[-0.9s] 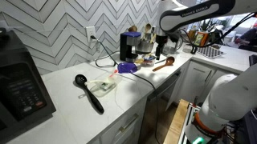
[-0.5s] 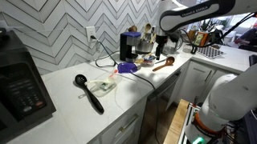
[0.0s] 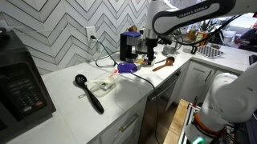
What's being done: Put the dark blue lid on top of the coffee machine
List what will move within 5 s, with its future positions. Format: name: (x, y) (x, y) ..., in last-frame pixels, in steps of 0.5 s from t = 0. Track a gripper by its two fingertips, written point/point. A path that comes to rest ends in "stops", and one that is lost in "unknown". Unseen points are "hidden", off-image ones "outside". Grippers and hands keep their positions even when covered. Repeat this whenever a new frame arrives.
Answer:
dark blue plastic lid: (127, 68) (127, 68) (127, 68) (127, 68) (127, 68) (127, 68) (127, 68) (127, 68) (125, 66) (123, 60) (121, 49)
gripper: (148, 57)/(149, 64) (138, 61)/(142, 67) (131, 65)/(137, 70) (132, 66)/(137, 71) (131, 70)/(133, 73) (130, 71)/(132, 73) (130, 71)/(132, 74) (131, 73)/(131, 73) (131, 69)/(132, 70) (130, 64)/(131, 64) (130, 52)/(131, 52)

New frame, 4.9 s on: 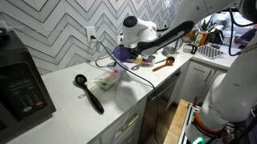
dark blue plastic lid: (122, 54) (120, 37) (125, 23) (132, 23) (138, 23) (137, 24) (134, 23) (136, 24) (135, 28) (133, 30) (131, 30)
gripper: (131, 55)/(132, 55) (130, 39)/(131, 39) (135, 27)/(136, 27) (139, 20)/(139, 21) (141, 25)/(141, 26) (138, 24)/(138, 25) (135, 24)/(134, 24) (135, 26)/(134, 26) (133, 30)/(133, 31) (132, 32)/(132, 32) (130, 32)/(129, 32)

